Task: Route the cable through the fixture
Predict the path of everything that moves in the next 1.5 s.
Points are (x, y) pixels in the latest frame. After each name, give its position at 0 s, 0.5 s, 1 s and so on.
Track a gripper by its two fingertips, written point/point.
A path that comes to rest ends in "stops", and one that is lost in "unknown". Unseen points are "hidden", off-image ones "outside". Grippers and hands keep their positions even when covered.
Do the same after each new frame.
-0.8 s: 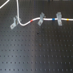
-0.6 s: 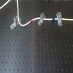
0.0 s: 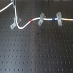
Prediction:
white cable with colored bands: (24, 27) (25, 27) (27, 25) (28, 23)
robot gripper: (14, 8)/(15, 7) (14, 13)/(16, 12) (13, 13)/(15, 13) (12, 14)/(14, 13)

